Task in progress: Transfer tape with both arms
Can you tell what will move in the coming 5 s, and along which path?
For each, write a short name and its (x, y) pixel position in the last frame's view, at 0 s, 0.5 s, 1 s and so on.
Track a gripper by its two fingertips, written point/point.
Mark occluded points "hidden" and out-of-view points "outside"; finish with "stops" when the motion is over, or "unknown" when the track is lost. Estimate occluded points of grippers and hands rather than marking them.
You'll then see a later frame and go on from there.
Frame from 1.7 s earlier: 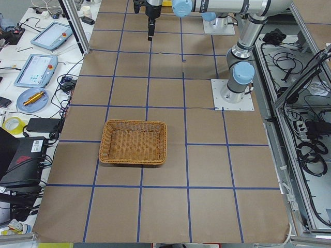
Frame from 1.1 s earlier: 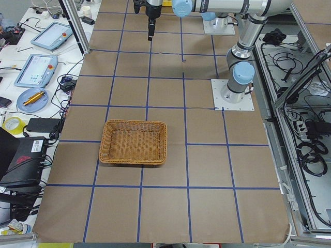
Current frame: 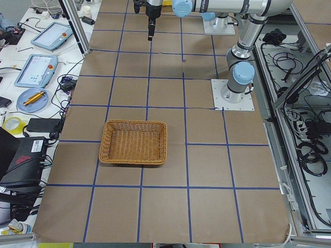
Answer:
robot's left gripper: (150, 41)/(150, 31) (150, 41)/(150, 31) (150, 41)/(150, 31) (150, 41)/(150, 31) (150, 41)/(150, 31) (150, 41)/(150, 31) (150, 41)/(150, 31) (150, 41)/(150, 31) (150, 42)/(150, 32) (147, 41)/(147, 31) (142, 44)/(142, 33)
robot's right gripper: outside outside outside (149, 22)/(149, 20) (148, 43)/(149, 42) (149, 54)/(150, 53) (147, 49)/(149, 44) (148, 21)/(150, 15) outside outside outside

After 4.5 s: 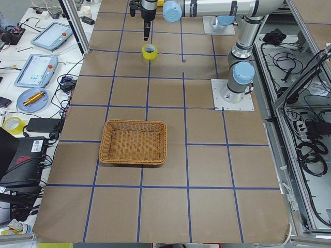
yellow tape roll: (150, 52) (150, 52) (150, 52) (149, 52) (147, 52) (146, 53) (143, 65) (140, 91) (136, 116) (134, 132) (134, 136)
robot's left gripper: (146, 41)/(146, 30) (141, 44)/(141, 34) (142, 52)/(142, 42) (146, 59)/(146, 50) (147, 59)/(148, 52) (146, 58)/(147, 56) (139, 58)/(139, 56) (127, 80)/(129, 78) (128, 121)/(129, 118) (129, 142)/(131, 139) (125, 147)/(130, 139)

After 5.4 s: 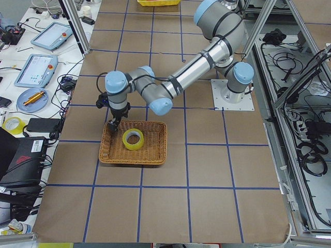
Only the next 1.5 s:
robot's left gripper: (117, 130)/(126, 117) (130, 76)/(135, 64) (150, 42)/(151, 32) (156, 39)/(156, 29)

